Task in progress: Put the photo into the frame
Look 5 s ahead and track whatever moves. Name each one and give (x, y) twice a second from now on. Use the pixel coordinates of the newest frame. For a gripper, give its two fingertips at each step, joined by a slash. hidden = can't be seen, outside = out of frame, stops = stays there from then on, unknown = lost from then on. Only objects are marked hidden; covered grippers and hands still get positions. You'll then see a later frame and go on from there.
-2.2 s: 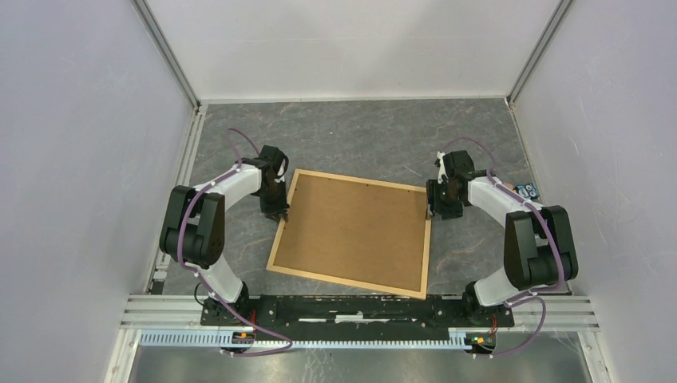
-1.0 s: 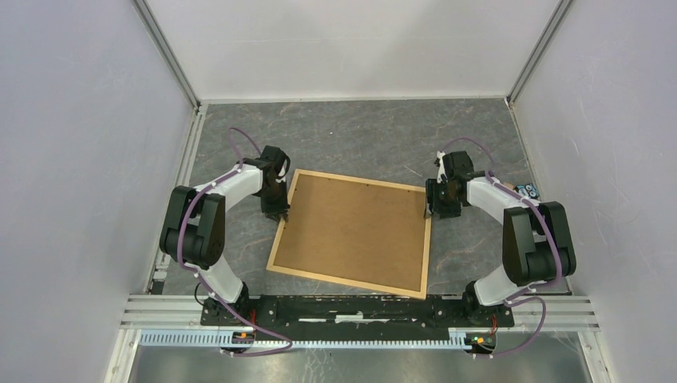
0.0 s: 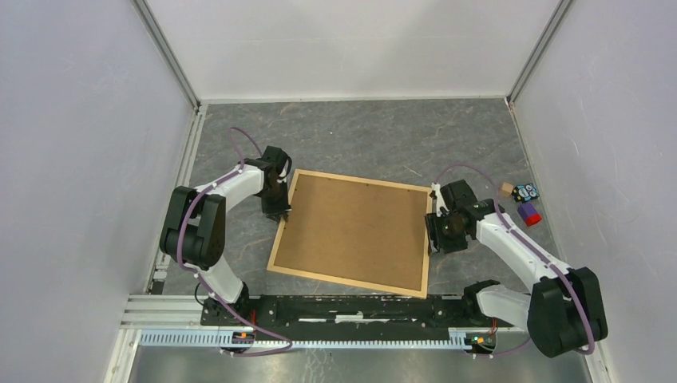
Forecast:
wooden picture frame: (353, 232) (353, 232) (353, 232) (354, 229) (355, 225) (357, 220) (361, 212) (362, 211) (362, 220) (362, 231) (362, 239)
robot's left gripper: (281, 221)/(287, 221) (281, 221)/(287, 220) (281, 221)/(287, 221) (281, 221)/(286, 221) (281, 222)/(286, 221) (288, 234)/(293, 233) (306, 223)/(334, 221) (313, 172)/(335, 167) (319, 184)/(327, 183) (304, 226)/(313, 226) (307, 211)/(317, 210)
robot's right gripper: (428, 253)/(442, 252) (426, 264)/(436, 264) (423, 262)/(432, 262) (422, 262)/(431, 262) (415, 260)/(428, 260) (413, 216)/(432, 216) (414, 175)/(439, 171) (422, 216)/(445, 217) (418, 218)/(439, 220) (423, 210)/(445, 211) (423, 204)/(443, 205)

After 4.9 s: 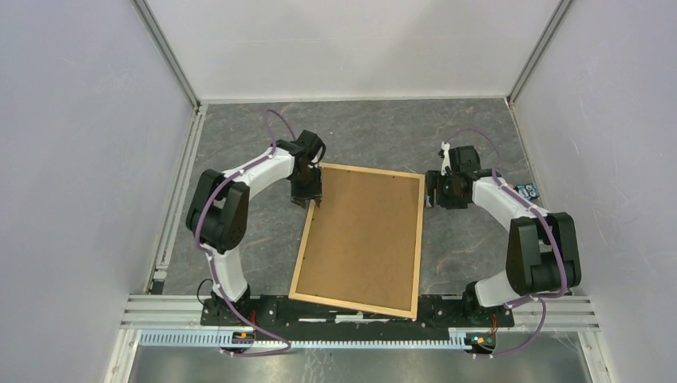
robot's right gripper: (425, 205)/(445, 207) (421, 206)/(437, 207) (420, 201)/(435, 202) (422, 201)/(436, 202) (420, 202)/(434, 204) (419, 203)/(432, 204) (418, 200)/(432, 202) (417, 198)/(432, 199) (416, 203)/(434, 204) stops

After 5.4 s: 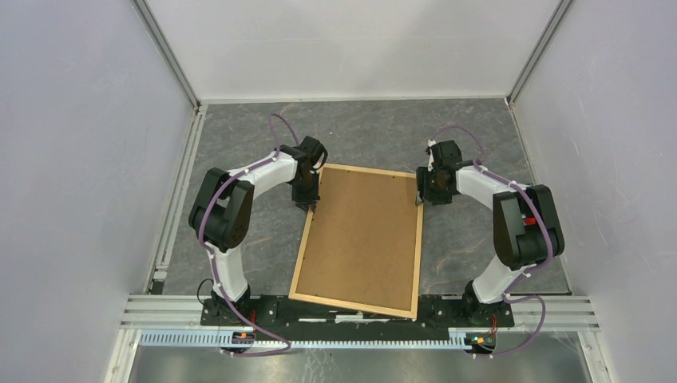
robot's right gripper: (418, 204)/(434, 205) (415, 203)/(431, 202) (426, 196)/(435, 195) (419, 198)/(427, 197) stops

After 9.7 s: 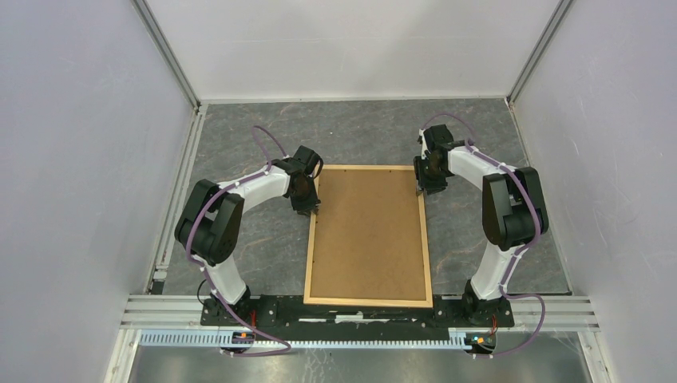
robot's right gripper: (418, 193)/(428, 193) (419, 193)/(428, 193) (420, 193)/(429, 193) (420, 194)/(429, 193) (409, 193)/(421, 193) (421, 181)/(429, 180) (419, 188)/(427, 187) (420, 192)/(426, 191) (419, 193)/(426, 192) (410, 196)/(424, 194) (412, 175)/(440, 168)

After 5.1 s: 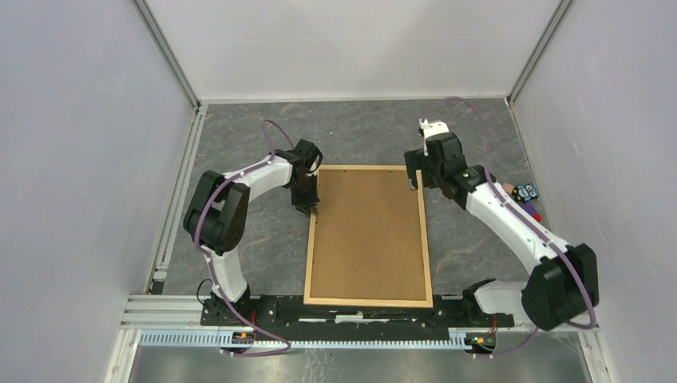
wooden picture frame: (368, 236) (356, 229) stops
robot's left gripper: (311, 215)/(315, 214) (299, 213)/(300, 213) stops
robot's right gripper: (414, 177)/(445, 171) (414, 201)/(439, 194) (410, 207)/(424, 203) (416, 240)/(430, 236) (417, 249)/(428, 247) (414, 248)/(425, 246) (413, 249)/(424, 247) (412, 251)/(423, 249) (410, 226)/(424, 224) (411, 216)/(422, 214) (410, 215)/(421, 213)

